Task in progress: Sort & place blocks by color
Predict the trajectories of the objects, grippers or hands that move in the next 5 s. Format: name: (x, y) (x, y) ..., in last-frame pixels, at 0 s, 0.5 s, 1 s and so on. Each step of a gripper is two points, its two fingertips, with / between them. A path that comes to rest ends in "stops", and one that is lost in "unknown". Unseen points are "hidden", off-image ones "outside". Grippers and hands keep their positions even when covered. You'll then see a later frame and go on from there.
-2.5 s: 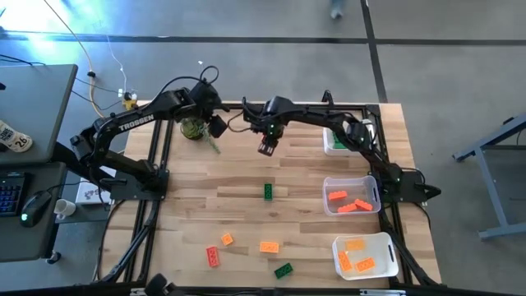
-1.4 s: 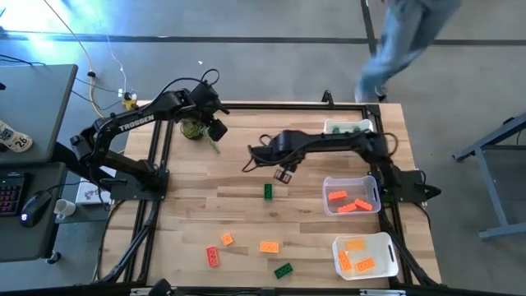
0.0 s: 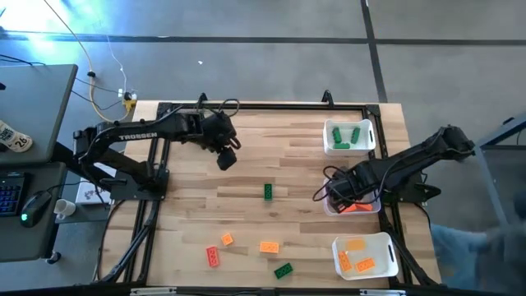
robot's left gripper: (230, 145)/(234, 154) (232, 160)/(236, 169) (225, 174)/(232, 183) (223, 199)/(229, 210) (224, 225)/(229, 237) (224, 234)/(228, 246) (223, 233)/(228, 244) (226, 236)/(227, 241) (240, 230)/(240, 235) (253, 213)/(252, 218) (253, 208)/(252, 212)
robot's right gripper: (346, 200)/(352, 195) (341, 196)/(351, 190) (335, 188)/(344, 181) (332, 184)/(339, 175) (331, 184)/(338, 175) (330, 184)/(337, 175) (330, 185)/(337, 176) (327, 186)/(334, 177) (308, 199)/(313, 190) (295, 207)/(299, 199) (288, 205)/(291, 197)

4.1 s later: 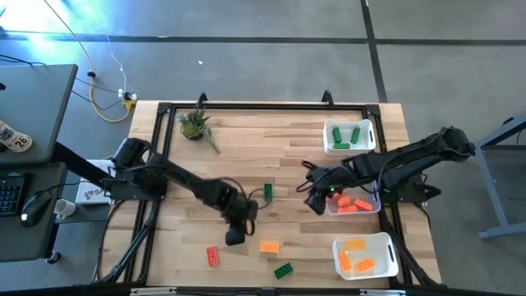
small orange block: hidden hidden hidden (262, 202) (268, 200) (273, 196) (275, 194) (277, 192) stops
robot's left gripper: (243, 226)/(243, 232) (254, 211)/(253, 216) (254, 208)/(252, 211) (260, 208)/(258, 208) (269, 205)/(266, 204) (272, 202)/(271, 202) (274, 200)/(274, 199) (276, 198)/(275, 197) (278, 197)/(276, 196) (280, 196)/(278, 196) (281, 194)/(277, 195)
robot's right gripper: (305, 202)/(309, 194) (293, 206)/(297, 198) (286, 203)/(289, 195) (280, 199)/(280, 188) (279, 199)/(278, 186) (279, 198)/(276, 185) (279, 198)/(275, 185) (274, 201)/(270, 187) (273, 197)/(272, 191) stops

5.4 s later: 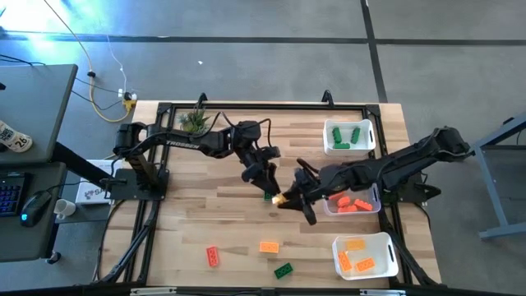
small orange block: (279, 199) (298, 226) (325, 251) hidden hidden hidden (351, 254) stops
robot's left gripper: (279, 194)/(275, 196) (284, 188)/(281, 192) (279, 181)/(281, 188) (264, 178)/(267, 186) (246, 172)/(250, 183) (231, 169)/(234, 180) (229, 168)/(232, 179) (232, 170)/(235, 182) (230, 175)/(238, 183) stops
robot's right gripper: (278, 205)/(277, 201) (297, 231)/(298, 228) (325, 255)/(327, 252) (351, 257)/(354, 255) (361, 254)/(366, 251) (349, 252)/(358, 249) (319, 241)/(326, 239) (295, 213)/(300, 210) (285, 212)/(286, 201) (281, 237)/(276, 223) (285, 257)/(279, 244)

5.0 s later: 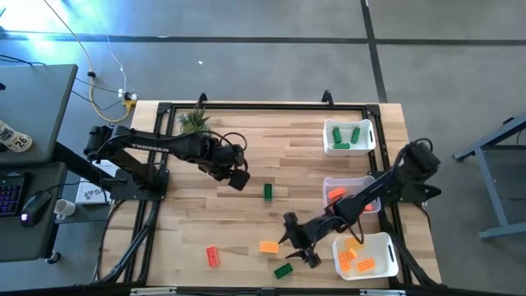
green block: (284, 271) (284, 271) (284, 271) (284, 271) (281, 268) (278, 264) (274, 259) (266, 238) (285, 184) (324, 146) hidden
robot's left gripper: (229, 178)/(239, 184) (229, 176)/(239, 182) (229, 176)/(239, 182) (229, 176)/(239, 182) (229, 175)/(239, 182) (231, 175)/(239, 183) (244, 168)/(250, 178) (245, 164)/(248, 176) stops
robot's right gripper: (285, 257)/(279, 244) (291, 272)/(283, 260) (288, 278)/(280, 266) (289, 273)/(282, 261) (286, 271)/(282, 265) (283, 270)/(281, 264) (280, 270)/(280, 264) (268, 243)/(270, 237) (284, 191)/(289, 187) (309, 158)/(314, 154) (336, 136)/(339, 131)

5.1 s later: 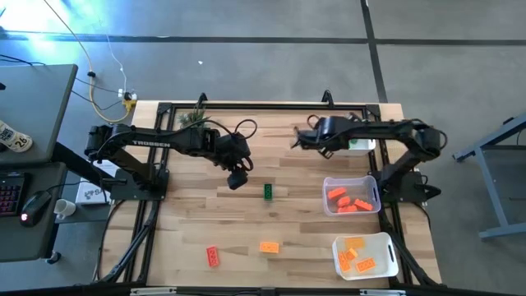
robot's left gripper: (243, 164)/(247, 175) (226, 171)/(229, 183) (211, 192)/(214, 204) (196, 217)/(207, 224) (196, 230)/(209, 232) (204, 244)/(217, 244) (205, 251)/(218, 251) (205, 253)/(218, 254) (205, 253)/(215, 254) (213, 248)/(218, 250) (221, 234)/(227, 237)
robot's right gripper: (340, 134)/(344, 130) (347, 139)/(354, 133) (343, 136)/(351, 128) (336, 128)/(343, 120) (327, 121)/(334, 112) (327, 121)/(334, 112) (325, 123)/(333, 114) (325, 123)/(333, 114) (325, 123)/(332, 114) (317, 131)/(324, 123) (308, 141)/(314, 134)

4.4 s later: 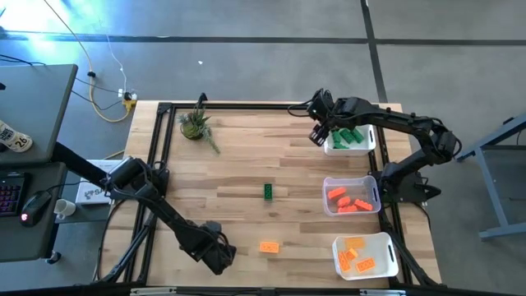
red block: hidden hidden (233, 211) (245, 182) (267, 168) (272, 167) (276, 163) (282, 154) (286, 147) (287, 145) (289, 149)
robot's left gripper: (212, 250)/(217, 251) (219, 237)/(224, 240) (232, 214)/(237, 218) (249, 184)/(253, 188) (270, 167)/(273, 170) (276, 166)/(278, 169) (276, 167)/(278, 170) (287, 156)/(289, 158) (290, 144)/(293, 146) stops
robot's right gripper: (320, 129)/(327, 120) (309, 139)/(316, 131) (305, 149)/(310, 142) (301, 158)/(307, 151) (282, 160)/(290, 156) (278, 165)/(286, 162) (279, 170)/(288, 167) (281, 168)/(290, 165) (280, 153)/(290, 151) (282, 150)/(286, 149) (282, 154)/(285, 153)

